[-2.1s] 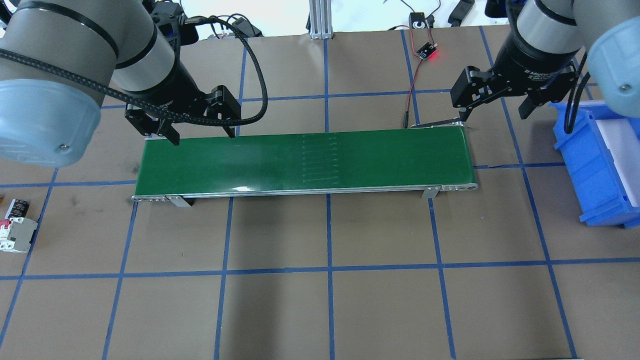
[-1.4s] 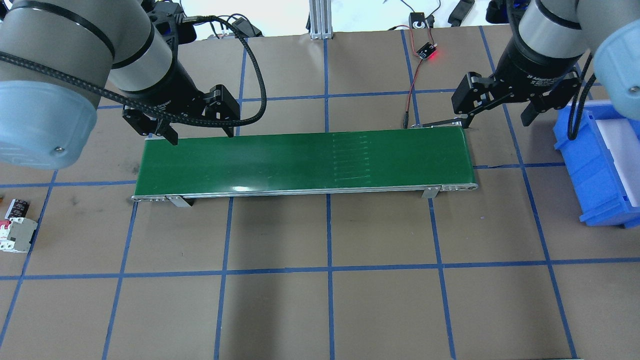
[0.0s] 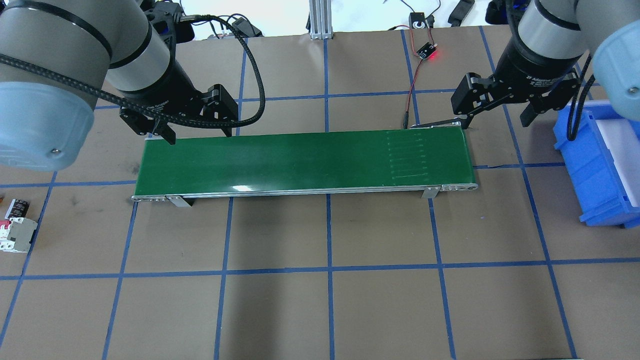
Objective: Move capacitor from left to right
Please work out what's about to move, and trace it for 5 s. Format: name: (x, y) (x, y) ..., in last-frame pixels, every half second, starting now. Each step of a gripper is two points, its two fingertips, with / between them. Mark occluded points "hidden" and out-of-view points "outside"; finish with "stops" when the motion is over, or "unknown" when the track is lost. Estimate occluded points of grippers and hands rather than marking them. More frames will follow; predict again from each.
robot's left gripper: (176, 140)/(228, 133) (176, 140)/(228, 132) (162, 127)/(212, 119) (64, 124)/(115, 108) outside/(13, 137) outside outside outside outside/(18, 204) outside/(25, 200) (2, 202)/(32, 199)
robot's right gripper: (464, 124)/(519, 123) (466, 123)/(521, 120) (466, 123)/(521, 122) (465, 124)/(521, 123) (464, 124)/(520, 123) (463, 121)/(518, 120) (458, 129)/(511, 128) (430, 129)/(478, 132) (417, 122)/(460, 125) (412, 123)/(451, 126) (400, 136)/(437, 141)

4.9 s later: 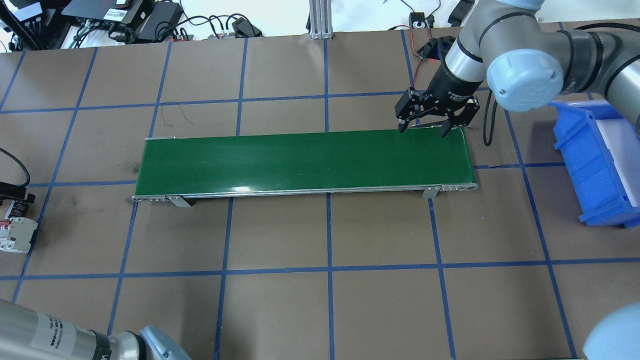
dark cylindrical capacitor: (17, 209) (17, 209) (17, 209) (16, 209) (13, 210) hidden hidden (1, 137) (84, 136) (129, 140) (159, 146)
robot's left gripper: (2, 202)/(31, 199) outside/(29, 198) (1, 201)/(31, 199) outside/(29, 204) (3, 210)/(25, 208) (5, 214)/(17, 214) outside outside (77, 134)/(93, 132) (149, 147)/(164, 145) (173, 157)/(186, 156)
robot's right gripper: (402, 130)/(439, 135) (400, 145)/(437, 149) (400, 146)/(437, 151) (400, 146)/(437, 151) (402, 144)/(438, 149) (402, 136)/(439, 140) stops

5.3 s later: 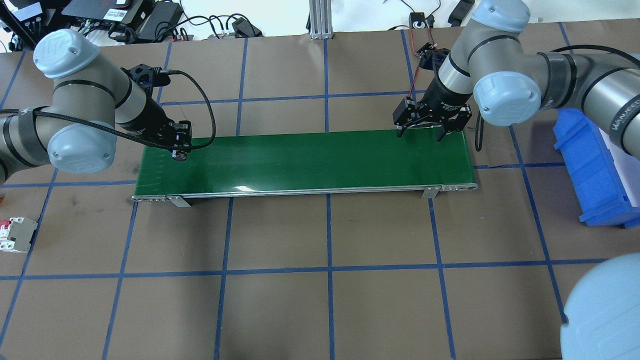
dark cylindrical capacitor: (180, 150) (183, 151) (186, 153) (189, 155) (201, 157) (218, 156) (235, 156) (253, 155) (271, 154) (288, 154) (307, 153)
robot's left gripper: (176, 150)/(189, 149) (178, 148)/(191, 147) (182, 151)/(195, 150) (185, 155)/(197, 154) (180, 155)/(205, 152) (170, 146)/(208, 135) (133, 121)/(179, 109) (93, 123)/(152, 113) (86, 116)/(146, 106) (85, 96)/(145, 85) (106, 93)/(163, 80)

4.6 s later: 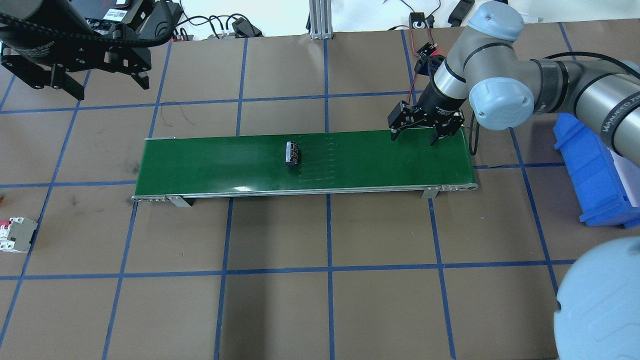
dark cylindrical capacitor: (292, 154) (311, 153) (329, 152) (349, 151) (368, 150) (386, 150) (403, 149) (426, 146) (460, 137) (550, 129) hidden
robot's left gripper: (85, 94)/(145, 84) (108, 92)/(164, 79) (99, 94)/(157, 82) (94, 95)/(154, 83) stops
robot's right gripper: (393, 138)/(428, 143) (394, 138)/(428, 143) (394, 139)/(428, 144) (391, 138)/(425, 144) (389, 140)/(423, 147) (389, 143)/(422, 150) (390, 144)/(423, 149) (418, 148)/(429, 148) (450, 137)/(463, 135) (545, 129)/(560, 125) outside

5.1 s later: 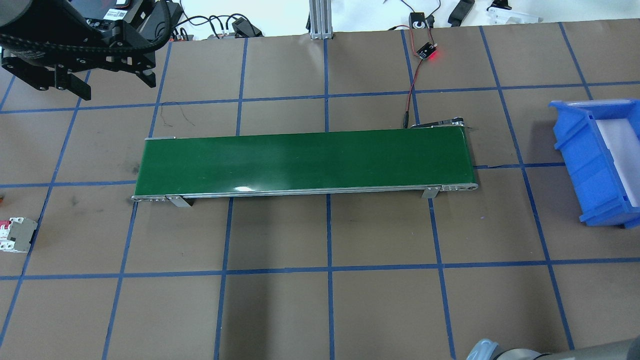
dark cylindrical capacitor: hidden hidden (616, 142) (617, 144) (625, 154) stops
robot's right gripper: outside outside (610, 140)/(624, 139) (611, 143)/(624, 141) (620, 154)/(633, 153) (616, 160)/(630, 159) (616, 153)/outside outside (597, 116)/outside (471, 121)/(524, 116) (410, 136)/(460, 131)

